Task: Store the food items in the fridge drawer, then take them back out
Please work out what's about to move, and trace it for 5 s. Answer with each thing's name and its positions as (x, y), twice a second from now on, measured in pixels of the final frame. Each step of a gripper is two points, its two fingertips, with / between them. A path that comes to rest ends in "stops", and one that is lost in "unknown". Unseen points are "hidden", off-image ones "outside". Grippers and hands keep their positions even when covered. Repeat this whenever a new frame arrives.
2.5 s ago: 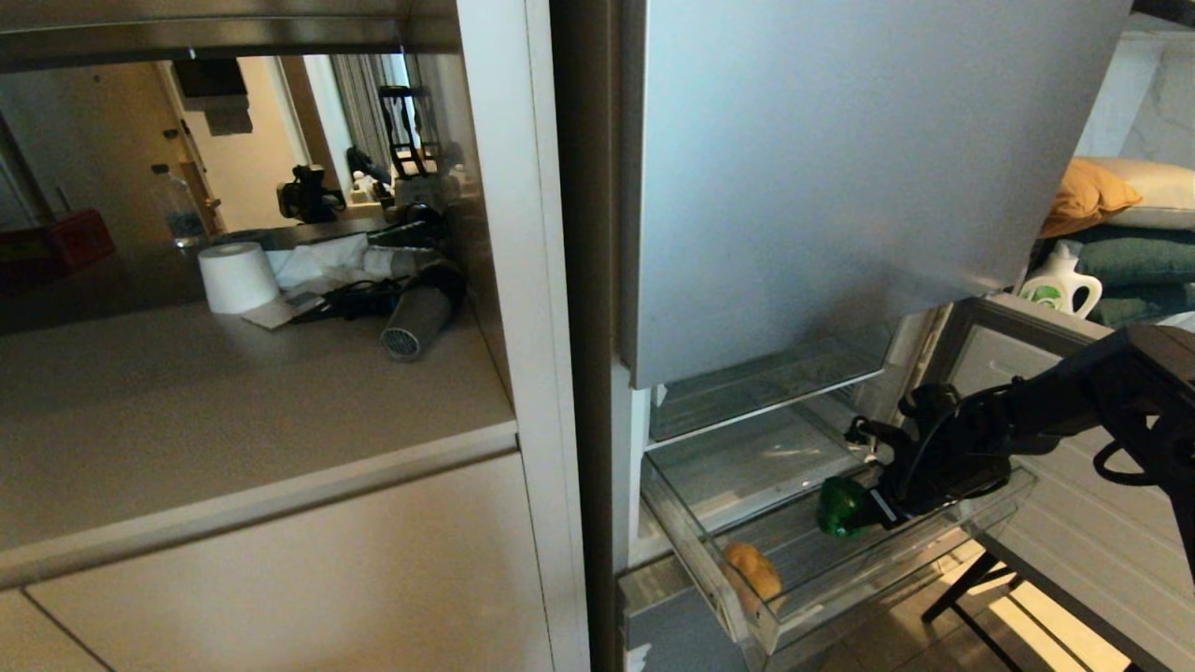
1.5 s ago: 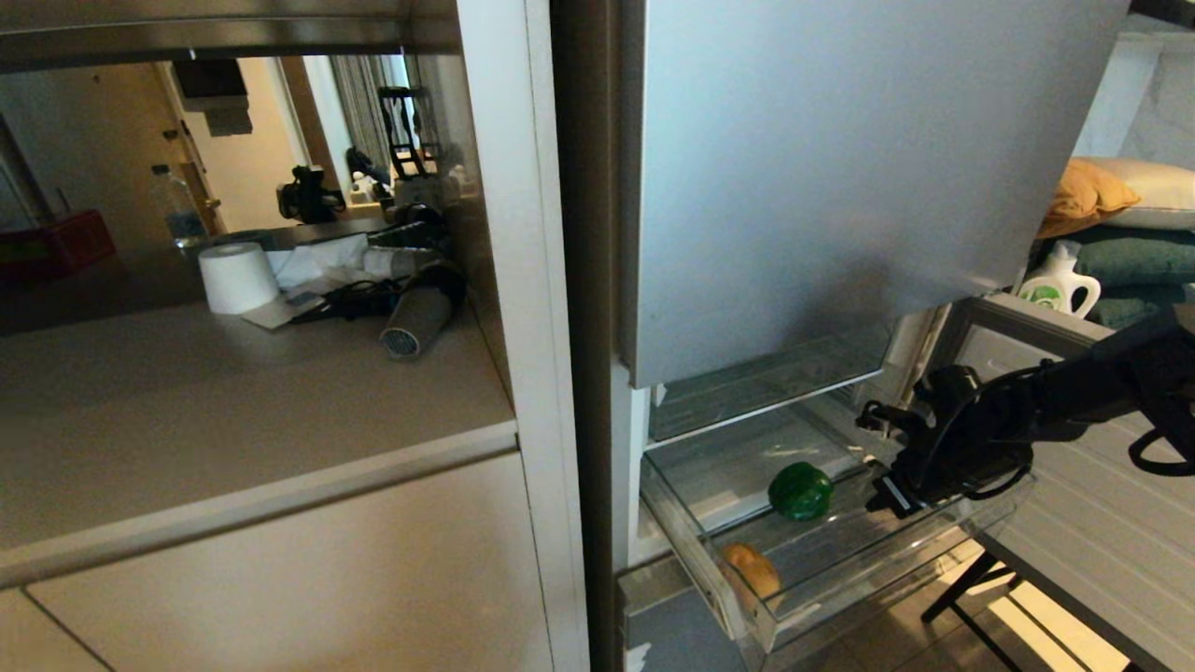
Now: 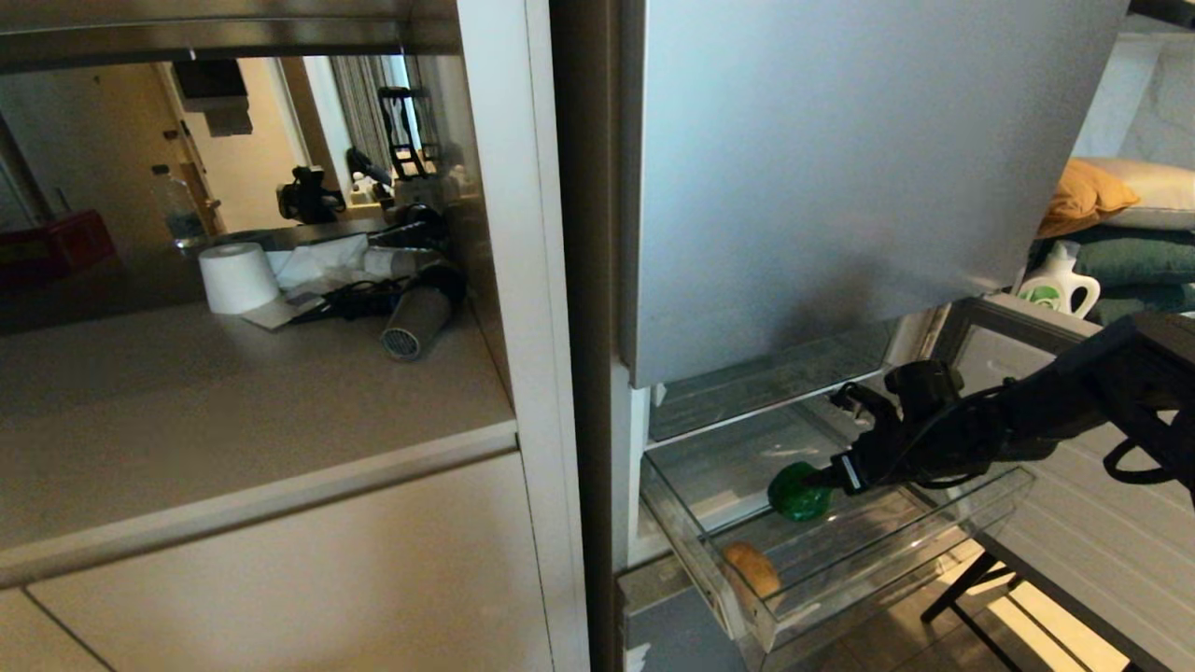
robot's right gripper: (807, 477)/(843, 464) (813, 474)/(857, 461) (803, 475)/(848, 463) (799, 477)/(844, 463) (823, 472)/(876, 458) (818, 471)/(867, 456) (813, 481)/(860, 464) (807, 490)/(853, 470) stops

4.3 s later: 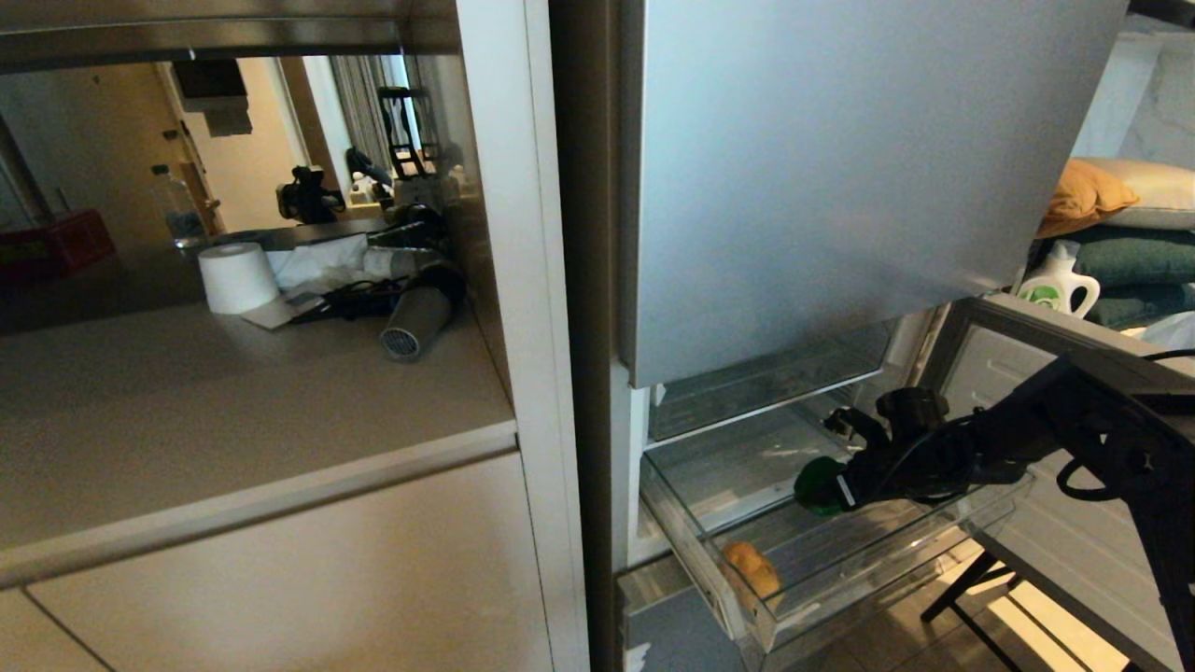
green bell pepper: (823, 485) (823, 485) (823, 485) (824, 483) (825, 482) (828, 479) (837, 469) (856, 464) (898, 494) (954, 542) (1029, 605)
robot's right gripper: (803, 493)/(848, 473) (803, 497)/(848, 477) (802, 493)/(846, 473) (800, 488)/(844, 468) (804, 487)/(840, 471) (807, 486)/(842, 470) (816, 472)/(852, 457) (829, 467)/(867, 448) (858, 484)/(900, 461) (916, 552)/(963, 521) (981, 608)/(1038, 576)

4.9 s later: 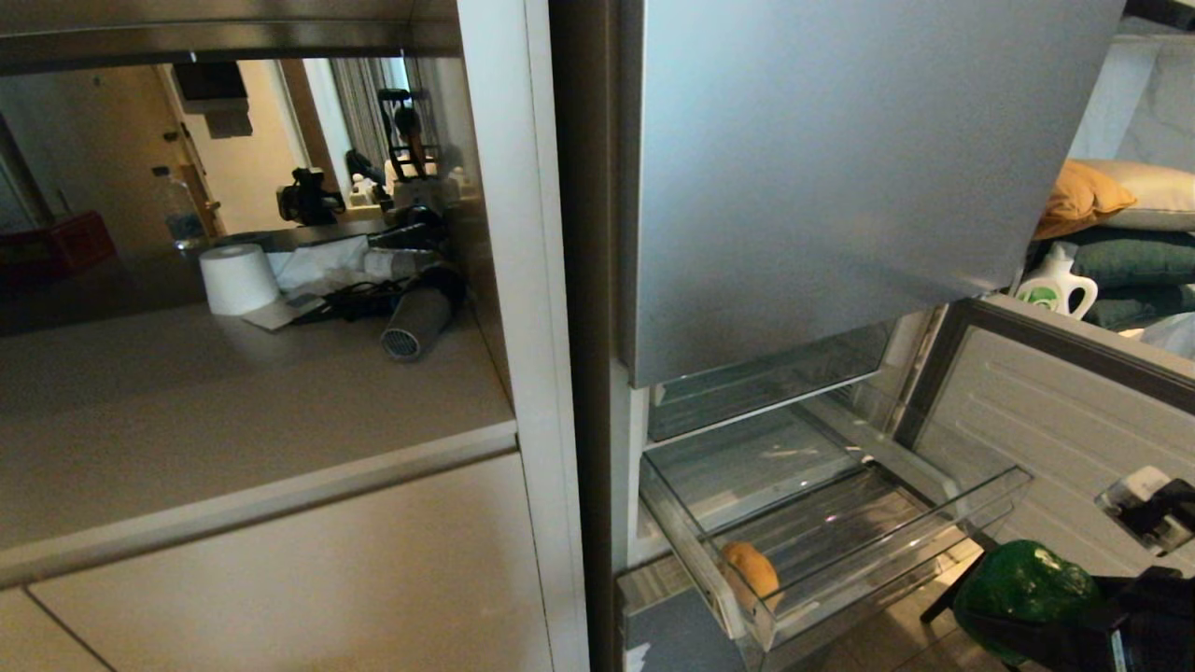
green bell pepper: (1025, 603) (1053, 617) (1051, 625) (1034, 638) (993, 597) (862, 487) (730, 375) (706, 341) (711, 340) (721, 340) (724, 340)
golden bread roll: (751, 575) (751, 575) (853, 607) hidden hidden hidden hidden hidden hidden hidden hidden
clear plastic fridge drawer: (829, 523) (829, 523) (941, 564) (1102, 627) (1158, 657) (1149, 654) stops
robot's right gripper: (976, 606)/(1033, 574) (998, 625)/(1056, 589) (997, 635)/(1053, 596) (984, 665)/(1032, 614) (956, 625)/(968, 547) (834, 505)/(850, 450) (698, 378)/(750, 355) (672, 334)/(731, 320) (681, 335)/(738, 323) (696, 334)/(752, 324) (699, 338)/(754, 328)

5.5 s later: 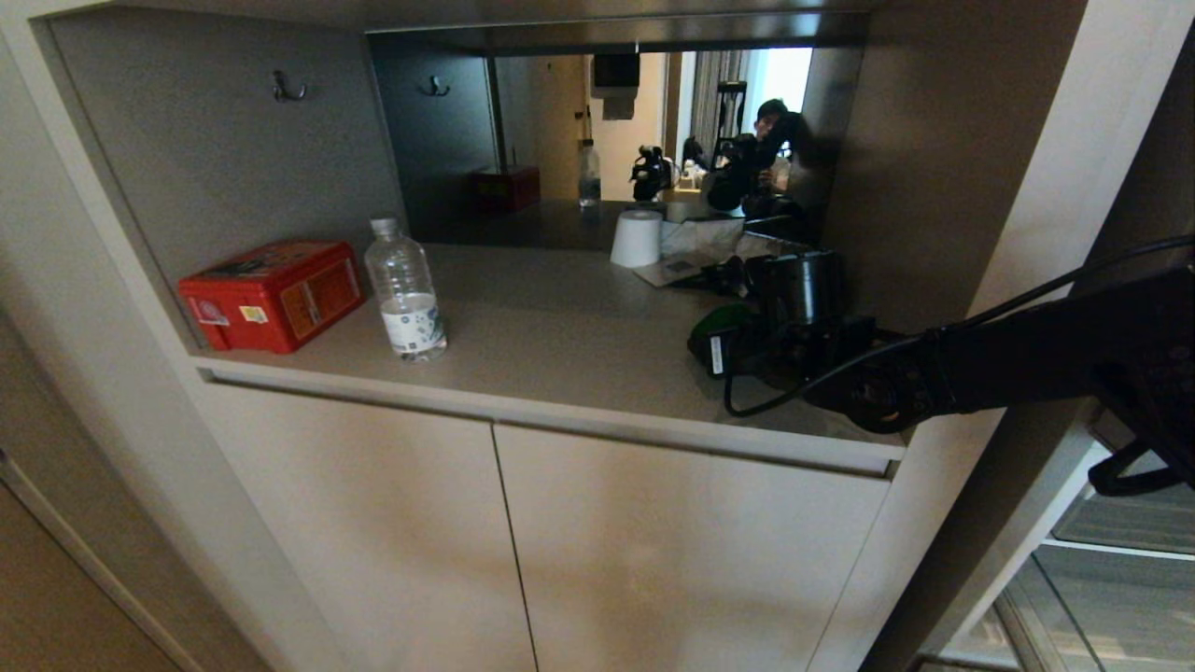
green bell pepper: (724, 340) (722, 340) (719, 338) (723, 336) (723, 337) (723, 338) (723, 338) (723, 338) (723, 338) (648, 335) (472, 347)
clear plastic fridge drawer: (1148, 653) (1148, 653) (1148, 653) (1148, 653) (1148, 653) (1148, 653) (1148, 653) (1148, 653) (1148, 653) (1110, 630) (952, 567)
robot's right gripper: (699, 335)/(755, 325) (693, 339)/(759, 328) (690, 335)/(760, 323) (697, 320)/(773, 309) (712, 319)/(774, 309) (790, 368)/(792, 368) (933, 541)/(935, 540) (970, 570)/(973, 569) (982, 564)/(985, 563) stops

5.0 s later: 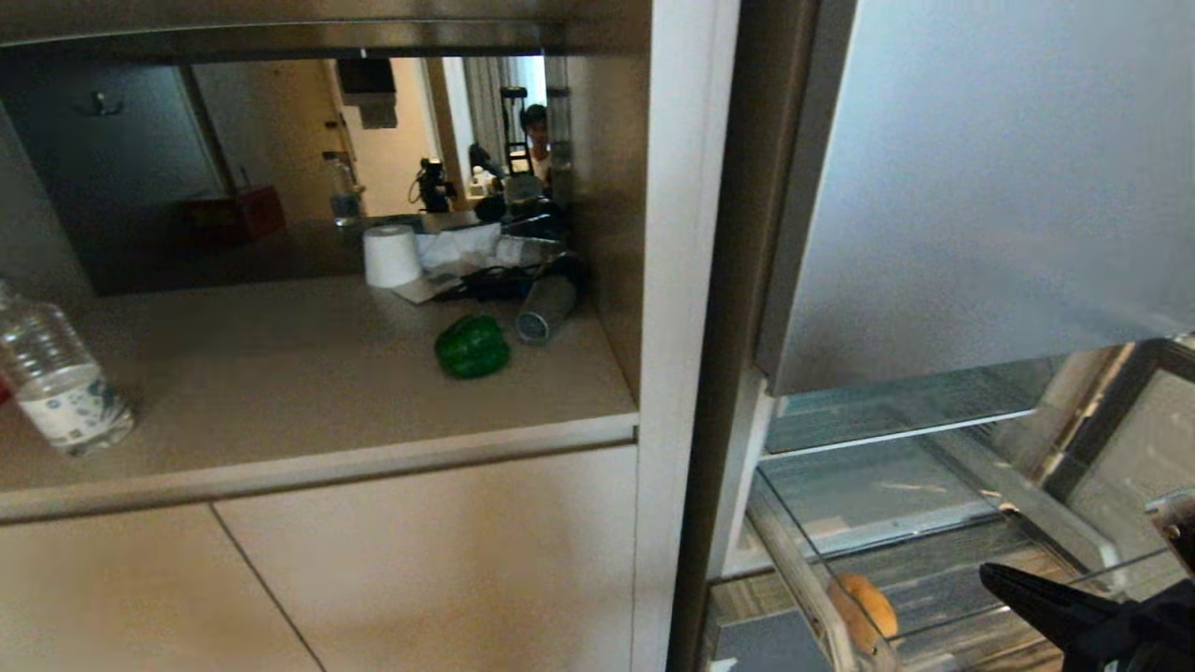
green bell pepper: (472, 347) (332, 373) stops
golden bread roll: (863, 612) (752, 576) (749, 575) (749, 575) (749, 575) (749, 575) (747, 572) (744, 567) stops
clear plastic fridge drawer: (952, 567) (832, 524) (829, 523) (829, 523) (829, 523) (829, 523) (826, 520) (823, 516) stops
robot's right gripper: (985, 565)/(987, 564) (946, 579)/(948, 578) (879, 544)/(881, 544) (835, 552)/(836, 552) (799, 552)/(800, 552) (773, 553)/(775, 553) (755, 547)/(757, 547) (743, 539)/(745, 540) (751, 524)/(753, 524) (754, 538)/(756, 538) (740, 524)/(741, 523)

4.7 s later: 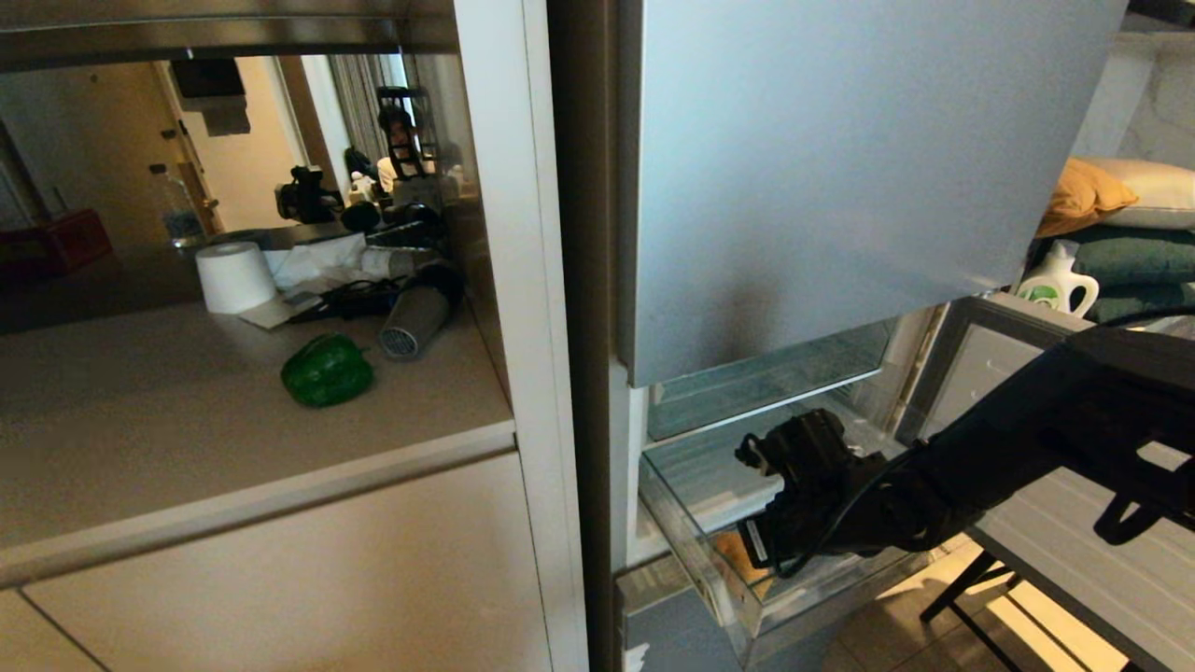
robot's right gripper: (751, 535)/(752, 534) (737, 520)/(739, 520) (736, 530)/(737, 530) (725, 539)/(726, 538) (733, 554)/(734, 554) (753, 522)/(755, 522) (754, 527)/(755, 527) (763, 534)/(764, 534) (753, 539)/(781, 528) (747, 565)/(796, 542) (738, 565)/(794, 539)

